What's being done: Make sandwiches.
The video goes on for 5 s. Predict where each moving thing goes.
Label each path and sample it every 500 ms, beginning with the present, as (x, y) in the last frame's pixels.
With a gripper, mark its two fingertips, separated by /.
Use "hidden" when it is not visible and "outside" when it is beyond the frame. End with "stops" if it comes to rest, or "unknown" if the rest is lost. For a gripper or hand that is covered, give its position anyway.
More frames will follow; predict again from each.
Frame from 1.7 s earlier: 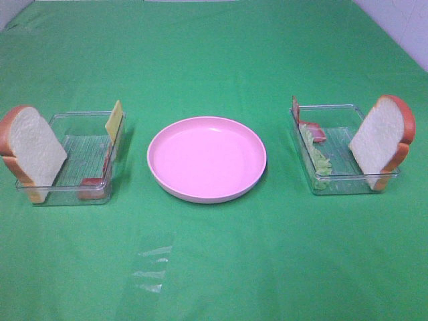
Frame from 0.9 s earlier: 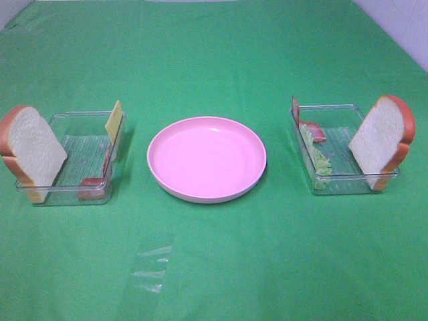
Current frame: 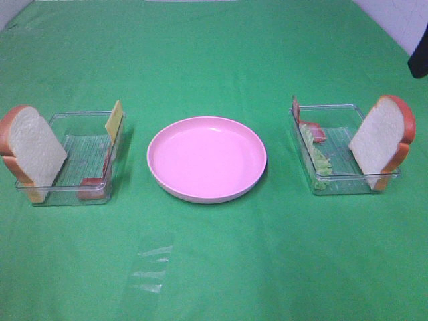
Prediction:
white bread slice: (383, 142) (383, 142) (383, 142) (383, 142) (382, 142) (381, 142) (380, 142) (380, 121) (362, 84) (291, 75) (235, 80)
black gripper: (416, 77)/(427, 79) (397, 86)/(427, 90) (381, 99)/(427, 105) (374, 121)/(424, 129) (374, 136)/(414, 143) (378, 136)/(411, 139) (381, 136)/(407, 135) (384, 115)/(407, 113) (366, 78)/(391, 78) (297, 69)/(322, 67) (240, 74)/(265, 73)

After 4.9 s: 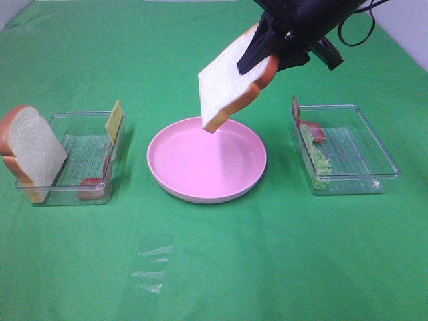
white bread slice: (236, 79) (227, 89) (217, 101) (197, 123) (194, 136) (195, 140) (203, 147) (210, 154) (215, 160) stops
black gripper: (241, 73)/(266, 72) (232, 82)/(256, 83) (221, 93)/(245, 96) (202, 115)/(226, 119) (199, 129)/(221, 134) (200, 132)/(222, 136) (209, 128)/(238, 136) (218, 125)/(255, 136) (240, 121)/(284, 131) (282, 121)/(332, 120) (295, 134)/(343, 130)

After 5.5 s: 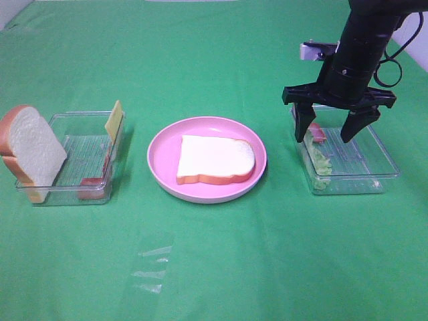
green lettuce leaf: (316, 157) (316, 157) (316, 157) (317, 157) (317, 157) (314, 143) (278, 114) (214, 112) (173, 126) (183, 136) (198, 142)
black gripper: (299, 142)/(345, 142) (293, 149)/(335, 150) (302, 150)/(325, 151) (308, 152)/(321, 152) (311, 152)/(319, 152) (314, 140)/(320, 138) (279, 108)/(286, 107) (217, 103)/(223, 104) (175, 118)/(182, 119) (187, 129)/(194, 129) (208, 138)/(214, 137)

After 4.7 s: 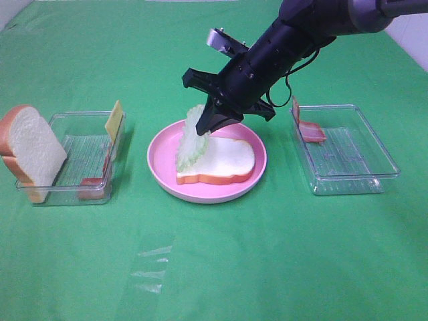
green lettuce leaf: (193, 139) (202, 145) (211, 152) stops
black gripper: (199, 134)/(205, 134) (215, 141)/(223, 140) (211, 142)/(242, 145) (238, 119)/(280, 123) (266, 97)/(318, 100) (275, 93)/(329, 96) (271, 100)/(321, 104) (273, 107)/(317, 109) (280, 113)/(312, 114) (286, 115)/(307, 115) (294, 116)/(302, 116)

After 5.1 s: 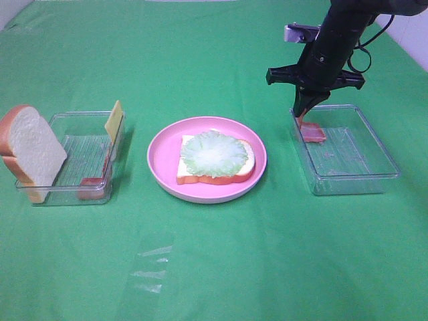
bacon strip: (308, 125) (311, 99) (292, 79) (239, 70) (184, 81) (157, 112) (170, 127) (189, 137) (201, 145) (208, 146) (212, 149)
black gripper: (296, 116)/(300, 116) (308, 88)/(313, 88) (295, 67)/(300, 67) (245, 55)/(250, 58) (190, 65)/(194, 69) (161, 94)/(165, 98) (172, 108)/(176, 111) (196, 124)/(201, 126) (217, 134)/(222, 135) (227, 136)/(232, 136) (216, 122)/(247, 120)

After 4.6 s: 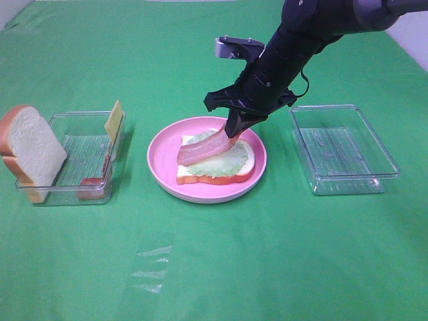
black gripper: (228, 136)/(233, 136) (212, 119)/(250, 115) (277, 103)/(331, 101) (356, 110)/(409, 111) outside outside outside outside outside outside outside

